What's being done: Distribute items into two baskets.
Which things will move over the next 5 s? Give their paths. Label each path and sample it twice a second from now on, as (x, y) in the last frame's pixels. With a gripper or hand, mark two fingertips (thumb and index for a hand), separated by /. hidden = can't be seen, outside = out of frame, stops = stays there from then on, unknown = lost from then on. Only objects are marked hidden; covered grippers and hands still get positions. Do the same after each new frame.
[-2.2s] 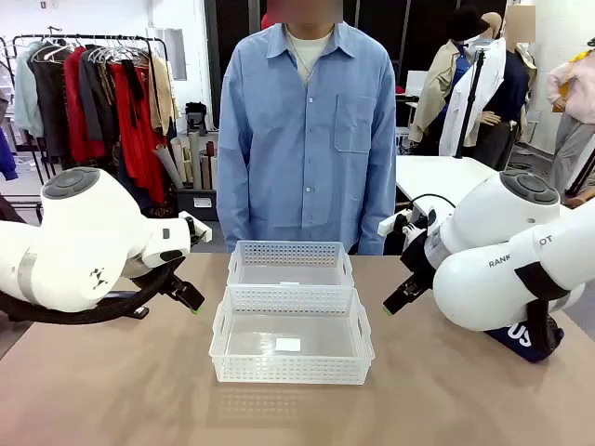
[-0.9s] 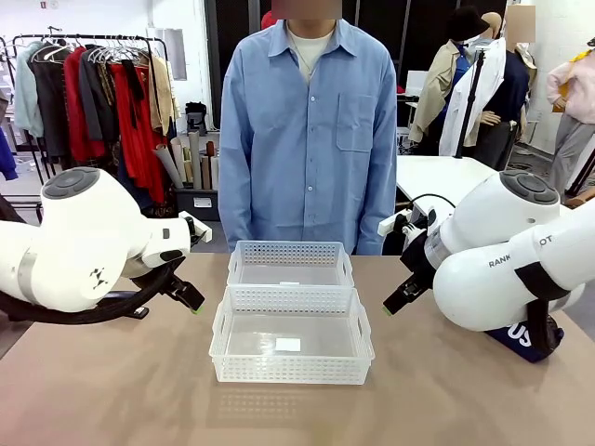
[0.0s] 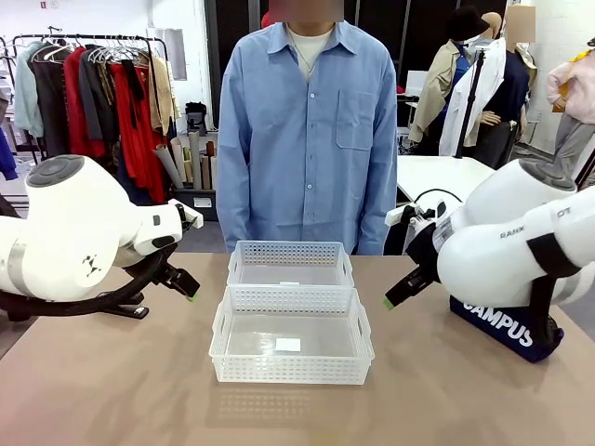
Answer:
hand on the right: outside outside outside outside outside (389, 220)/(395, 231) (429, 230)/(468, 241) (426, 237)/(464, 250) stops
robot's left gripper: (193, 298)/(161, 281) (172, 271)/(145, 257) (129, 236)/(109, 227) (74, 191)/(53, 183) (17, 204)/outside outside stops
robot's right gripper: (416, 289)/(387, 305) (441, 262)/(415, 274) (496, 237)/(474, 239) (561, 229)/(545, 226) outside/(584, 228) outside outside outside outside (586, 230)/(572, 227) (566, 235)/(553, 243)

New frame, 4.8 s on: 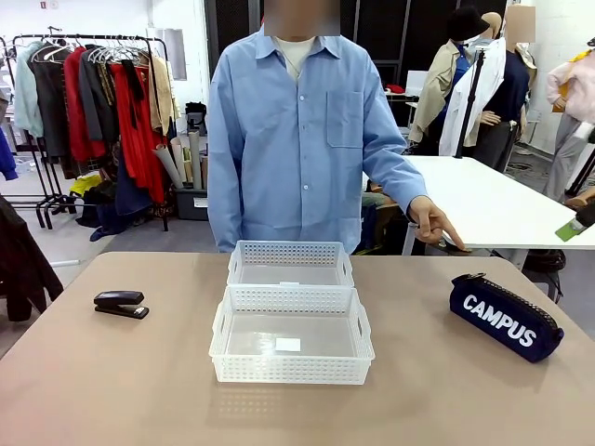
navy CAMPUS pencil case: (506, 318) (506, 318) (506, 318) (506, 318) (506, 318) (506, 318) (506, 318) (505, 318) (505, 321) (505, 320) (503, 300)
hand on the right: (426, 235)/(464, 249) (428, 237)/(465, 252) (428, 239)/(465, 254) (427, 240)/(463, 255) (426, 241)/(462, 256) (425, 241)/(462, 256) (423, 240)/(460, 255) (421, 239)/(459, 254) (408, 235)/(442, 249) (375, 237)/(374, 248) outside
robot's right gripper: (572, 233)/(558, 236) (556, 242)/(547, 254) (544, 257)/(540, 276) (524, 273)/(520, 294) (522, 287)/(517, 308) (513, 302)/(509, 323) (506, 310)/(501, 330) (506, 314)/(502, 329) (502, 320)/(501, 326) (502, 322)/(502, 323) (502, 302)/(502, 303)

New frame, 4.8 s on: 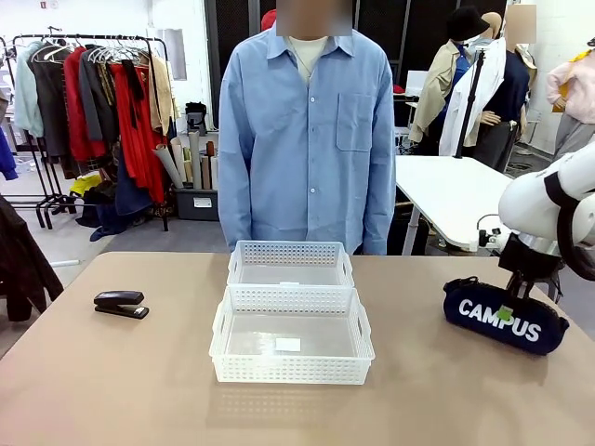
navy CAMPUS pencil case: (505, 317) (500, 274) (495, 231) (490, 188) (490, 189) (490, 190) (490, 190) (490, 190) (490, 190) (475, 195) (457, 201)
hand on the left: outside outside outside outside outside (289, 205)/(288, 211) (314, 128)/(317, 132) (311, 162)/(304, 169) (307, 196)/(292, 206) (307, 204)/(289, 216) (307, 206)/(290, 218)
robot's right gripper: (502, 319)/(502, 320) (499, 259)/(499, 260) (480, 212)/(480, 213) (488, 191)/(489, 192) (487, 194)/(488, 194) (487, 194)/(488, 194) (487, 194)/(488, 194) (487, 194)/(488, 194) (487, 194)/(488, 194) (484, 196)/(484, 196) (454, 202)/(455, 203)

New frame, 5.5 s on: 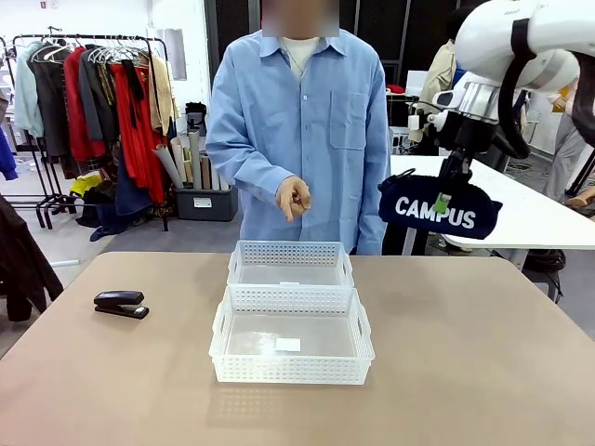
navy CAMPUS pencil case: (439, 206) (421, 220) (395, 228) (380, 228) (435, 223) (472, 232) (479, 236) stops
hand on the left: (308, 207)/(290, 220) (309, 208)/(292, 221) (309, 205)/(295, 216) (321, 110)/(302, 84) (322, 92)/(303, 58) (321, 106)/(302, 75) (321, 115)/(303, 86) (326, 118)/(310, 90) (327, 125)/(314, 98) (319, 169)/(303, 163) (310, 235)/(286, 262)
robot's right gripper: (437, 211)/(437, 212) (420, 225)/(420, 226) (396, 232)/(396, 233) (378, 232)/(378, 232) (432, 227)/(433, 227) (475, 240)/(475, 241) stops

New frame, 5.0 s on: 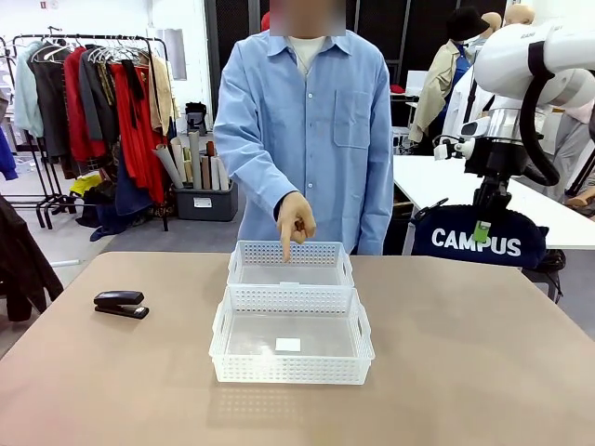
navy CAMPUS pencil case: (480, 236) (477, 236) (468, 240) (468, 255) (442, 261) (412, 265) (372, 266) (333, 271) (310, 282) (303, 302) (299, 317)
hand on the left: (310, 235)/(286, 262) (307, 234)/(285, 259) (305, 236)/(284, 262) (308, 236)/(286, 263) (308, 238)/(286, 264) (309, 239)/(285, 265) (309, 239)/(285, 266) (309, 239)/(285, 266) (308, 240)/(284, 267) (304, 231)/(285, 254) (301, 222)/(286, 241)
robot's right gripper: (477, 241)/(477, 241) (476, 241)/(477, 242) (465, 245)/(466, 246) (464, 259)/(465, 259) (444, 268)/(445, 270) (410, 270)/(411, 271) (372, 272)/(372, 274) (332, 272)/(332, 273) (310, 286)/(310, 287) (301, 298)/(301, 300) (301, 326)/(301, 328)

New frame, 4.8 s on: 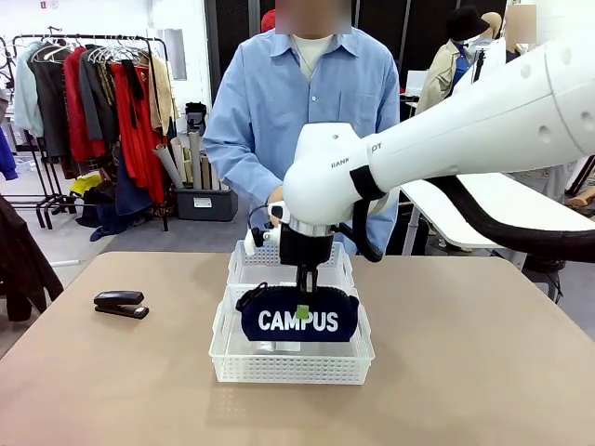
navy CAMPUS pencil case: (299, 314) (299, 322) (299, 329) (298, 335) stops
robot's right gripper: (300, 314)/(300, 316) (300, 333)/(300, 335) (300, 334)/(300, 337) (299, 324)/(299, 338) (310, 293)/(311, 317) (312, 289)/(313, 314) (312, 290)/(313, 315) (312, 290)/(313, 315) (322, 284)/(321, 308) (394, 271)/(391, 291) (481, 271)/(475, 289)

